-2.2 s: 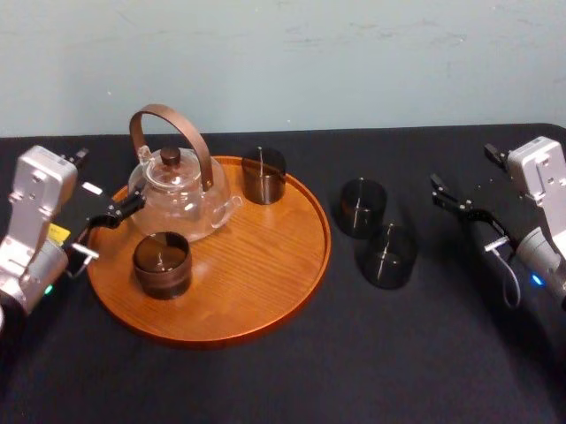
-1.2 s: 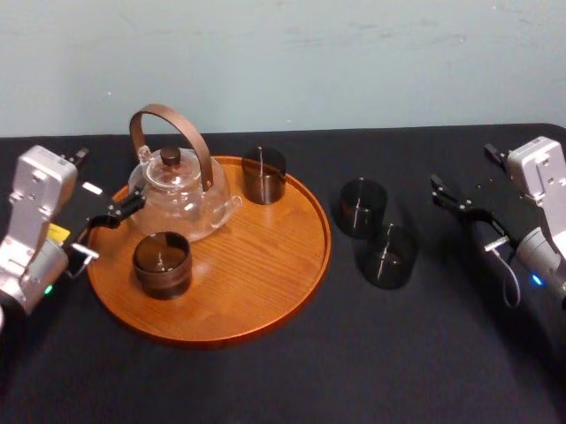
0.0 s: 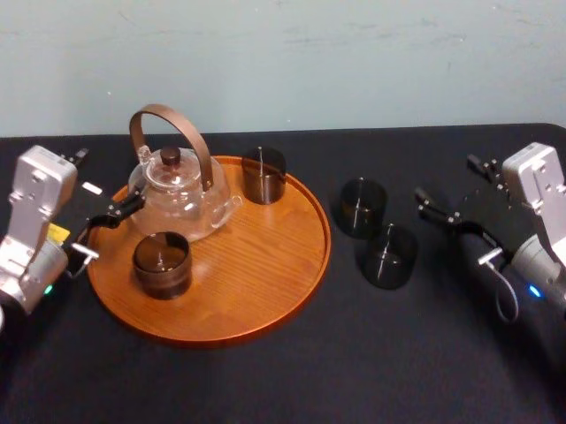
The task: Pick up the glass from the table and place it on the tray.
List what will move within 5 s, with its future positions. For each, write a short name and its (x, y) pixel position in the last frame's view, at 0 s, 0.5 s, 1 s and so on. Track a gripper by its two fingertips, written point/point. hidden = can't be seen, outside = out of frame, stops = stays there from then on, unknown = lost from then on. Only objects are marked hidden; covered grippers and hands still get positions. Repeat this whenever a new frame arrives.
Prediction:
smoky glass cup: (388, 256) (388, 256) (388, 256) (388, 256) (388, 256) (388, 256) (388, 256) (388, 256) (388, 256) (388, 254) (381, 246)
robot's right gripper: (419, 186)/(467, 157) (395, 215)/(442, 182) (386, 245)/(431, 213) (387, 256)/(431, 226) (382, 264)/(424, 235) (377, 264)/(418, 235) (368, 256)/(408, 228) (363, 254)/(402, 227) (364, 252)/(399, 227) (365, 252)/(400, 227) (357, 245)/(392, 218)

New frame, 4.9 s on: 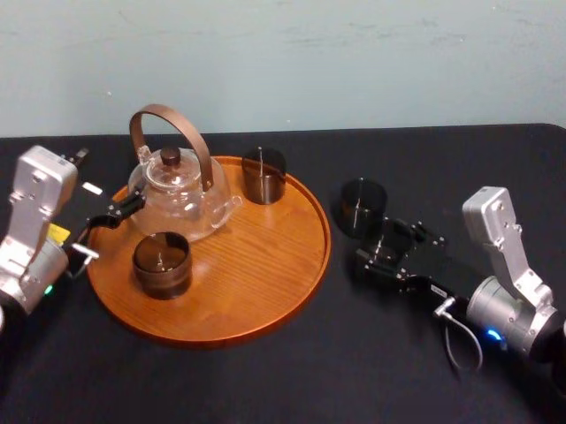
smoky glass cup: (386, 250) (361, 232) (302, 230) (272, 240) (257, 251) (248, 261) (245, 267) stops
robot's right gripper: (360, 247)/(395, 221) (331, 234)/(366, 203) (276, 233)/(310, 199) (243, 242)/(276, 207) (230, 256)/(261, 220) (220, 266)/(251, 231) (218, 272)/(248, 237) (218, 274)/(248, 239) (223, 264)/(257, 224) (239, 253)/(276, 210) (300, 255)/(339, 217)

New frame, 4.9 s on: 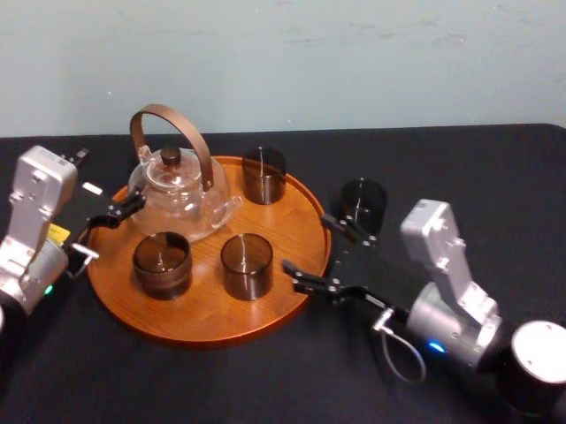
smoky glass cup: (362, 208) (362, 208) (362, 208) (362, 208) (362, 208) (362, 208) (361, 208) (360, 208) (357, 206) (348, 198) (340, 190)
robot's right gripper: (284, 255)/(323, 215) (357, 246)/(399, 215) (386, 229)/(429, 205) (372, 216)/(412, 195) (358, 215)/(397, 192) (349, 206)/(388, 183) (337, 203)/(374, 179) (334, 203)/(371, 179) (336, 201)/(370, 179) (337, 193)/(371, 170) (316, 189)/(350, 161)

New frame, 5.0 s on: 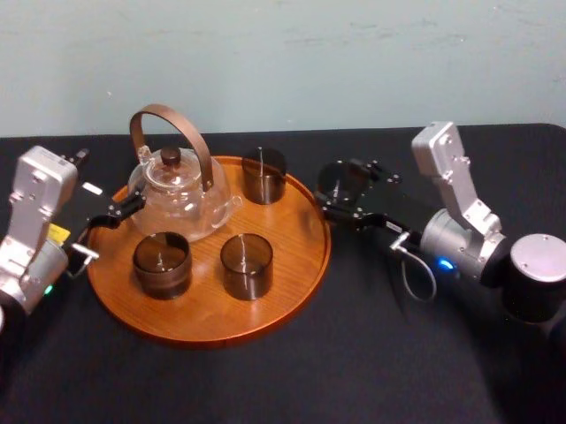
smoky glass cup: (340, 190) (324, 193) (308, 197) (297, 199) (307, 198) (322, 198) (334, 190) (324, 189) (310, 192) (299, 198) (294, 201)
robot's right gripper: (316, 189)/(350, 161) (283, 190)/(315, 160) (274, 193)/(305, 163) (271, 196)/(302, 167) (280, 195)/(312, 164) (297, 195)/(330, 166) (311, 187)/(344, 159) (301, 187)/(333, 159) (285, 190)/(316, 161) (275, 195)/(306, 166) (271, 197)/(301, 168)

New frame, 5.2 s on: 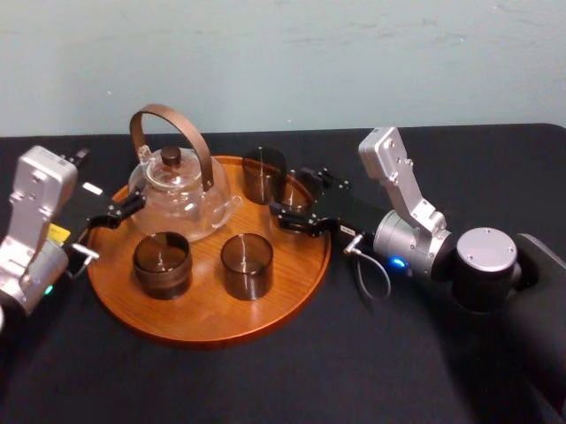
smoky glass cup: (293, 202) (292, 206) (292, 208) (292, 208) (292, 211) (293, 216) stops
robot's right gripper: (270, 198)/(301, 170) (270, 201)/(301, 173) (269, 205)/(299, 178) (269, 205)/(299, 178) (268, 207)/(301, 177) (270, 202)/(303, 171) (280, 180)/(315, 147) (322, 175)/(362, 141) (392, 179)/(437, 150) stops

